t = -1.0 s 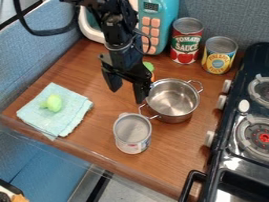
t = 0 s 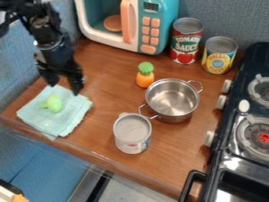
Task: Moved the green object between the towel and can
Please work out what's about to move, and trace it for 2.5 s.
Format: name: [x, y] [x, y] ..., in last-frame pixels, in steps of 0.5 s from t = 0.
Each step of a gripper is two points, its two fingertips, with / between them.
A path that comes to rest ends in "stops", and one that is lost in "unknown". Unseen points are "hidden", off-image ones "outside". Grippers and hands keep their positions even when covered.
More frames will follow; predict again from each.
green toy broccoli: [52, 103] [52, 103] [50, 105] [63, 111] [76, 117] [89, 123]
black robot gripper: [53, 86]/[76, 94] [41, 96]/[65, 104] [42, 101]/[57, 106] [56, 107]/[70, 113] [69, 113]/[84, 119] [83, 119]/[97, 126]

